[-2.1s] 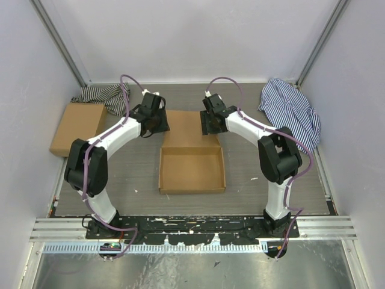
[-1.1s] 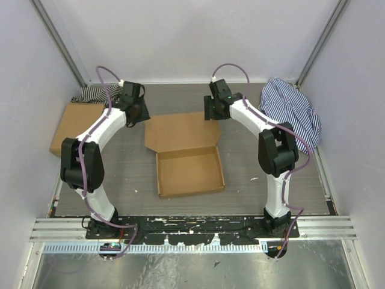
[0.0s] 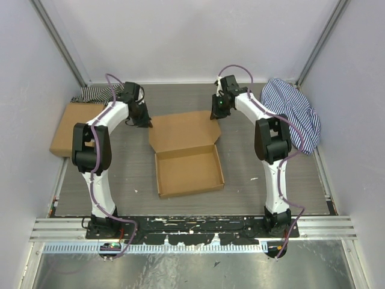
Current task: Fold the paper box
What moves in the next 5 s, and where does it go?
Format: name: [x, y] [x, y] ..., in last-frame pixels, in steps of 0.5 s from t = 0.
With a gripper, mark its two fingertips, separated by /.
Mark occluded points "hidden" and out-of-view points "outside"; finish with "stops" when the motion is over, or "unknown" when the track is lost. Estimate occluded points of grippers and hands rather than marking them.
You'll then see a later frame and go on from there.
brown cardboard box: [186, 152] [190, 150] [188, 143] [191, 144] [196, 141] [199, 138] [199, 139] [198, 140] [196, 138] [194, 130] [193, 123]
robot's left gripper: [151, 126]/[151, 126] [156, 118]/[156, 118] [156, 110]/[156, 110] [153, 116]/[154, 115] [145, 116]/[149, 115] [138, 117]/[150, 116] [149, 101]/[163, 102] [168, 101]/[175, 103] [173, 108]/[173, 108] [164, 100]/[164, 100] [163, 111]/[163, 111]
robot's right gripper: [211, 119]/[213, 119] [215, 115]/[215, 115] [223, 111]/[224, 111] [227, 113]/[228, 113] [235, 115]/[235, 115] [235, 112]/[235, 112] [230, 117]/[231, 117] [229, 117]/[230, 117] [228, 117]/[229, 117] [218, 116]/[229, 113] [223, 106]/[245, 103]

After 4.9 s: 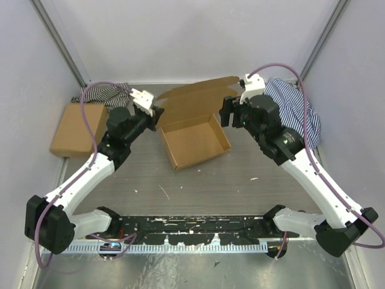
brown cardboard box: [194, 123] [190, 123] [190, 123] [190, 123] [190, 125] [186, 127] [188, 130] [189, 132] [189, 138] stops
robot's left gripper: [162, 108]/[162, 108] [157, 108]/[157, 108] [158, 108]/[158, 108] [158, 108]/[158, 108] [159, 109]/[159, 109] [156, 110]/[160, 111] [157, 115]/[160, 116] [157, 117]/[160, 118] [158, 125]/[161, 125] [158, 129]/[161, 129] [157, 128]/[160, 129]
robot's right gripper: [221, 110]/[241, 107] [239, 101]/[259, 98] [227, 103]/[240, 95] [227, 103]/[237, 97] [223, 105]/[225, 103] [220, 116]/[221, 115] [220, 117]/[221, 117] [220, 118]/[221, 118] [220, 124]/[221, 124] stops

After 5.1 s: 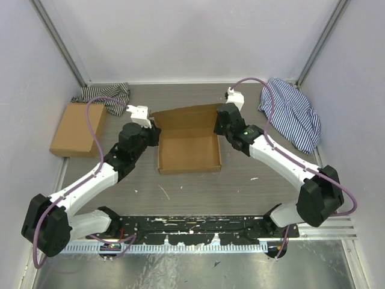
brown cardboard box: [189, 140] [189, 146] [187, 156] [187, 156] [187, 154] [187, 153] [187, 143] [186, 140] stops
robot's left gripper: [157, 129]/[160, 129] [157, 135]/[161, 136] [147, 154]/[153, 154] [132, 162]/[136, 161] [156, 155]/[161, 154] [161, 153]/[165, 153] [158, 140]/[166, 139] [143, 150]/[160, 149] [146, 155]/[162, 155] stops
robot's right gripper: [217, 124]/[218, 124] [219, 133]/[220, 133] [215, 156]/[225, 155] [215, 162]/[225, 159] [213, 155]/[214, 155] [213, 152]/[214, 152] [210, 137]/[213, 138] [208, 143]/[228, 143] [207, 156]/[227, 155] [210, 150]/[231, 148] [205, 153]/[226, 151]

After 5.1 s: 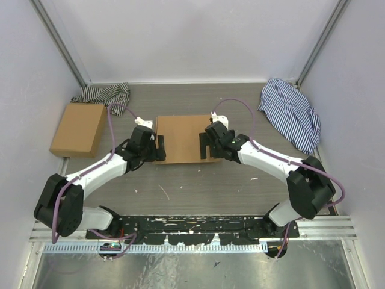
robot's left gripper: [148, 154]/[165, 154] [151, 154]/[167, 154] [152, 155]/[168, 155] [155, 160]/[169, 160] [155, 163]/[168, 163] [153, 163]/[167, 162] [154, 165]/[168, 164] stops
robot's right gripper: [204, 153]/[224, 151] [201, 156]/[221, 153] [201, 159]/[221, 156] [197, 163]/[216, 160] [197, 165]/[215, 162] [197, 163]/[214, 161] [198, 162]/[216, 160] stops

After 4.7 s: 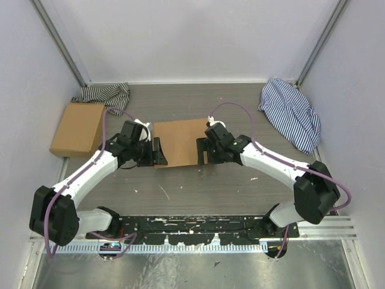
brown cardboard box: [182, 143] [183, 145] [183, 146] [183, 146] [182, 146] [183, 145] [184, 145] [185, 145] [185, 148] [186, 154] [185, 159]
robot's left gripper: [155, 165]/[167, 163] [158, 168]/[168, 165] [159, 169]/[169, 166] [158, 170]/[167, 168] [156, 170]/[166, 168] [148, 165]/[159, 163] [159, 161]/[159, 161] [164, 167]/[164, 167] [163, 171]/[163, 171] [167, 172]/[167, 172] [188, 175]/[188, 175]
robot's right gripper: [199, 162]/[217, 160] [200, 164]/[219, 162] [201, 164]/[220, 161] [200, 165]/[218, 163] [199, 165]/[217, 163] [201, 161]/[220, 158] [201, 114]/[201, 114] [185, 114]/[186, 114] [181, 124]/[182, 124] [183, 131]/[183, 131] [187, 138]/[188, 138]

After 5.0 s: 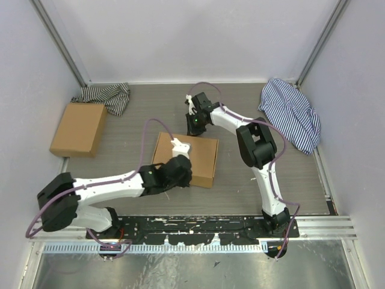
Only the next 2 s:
robot's left gripper: [190, 177]/[191, 177] [201, 187]/[201, 187] [210, 178]/[210, 178] [203, 176]/[206, 177] [187, 160]/[201, 164]
robot's right gripper: [188, 138]/[188, 138] [188, 140]/[189, 140] [187, 139]/[187, 139] [191, 135]/[193, 134] [208, 117]/[213, 116]

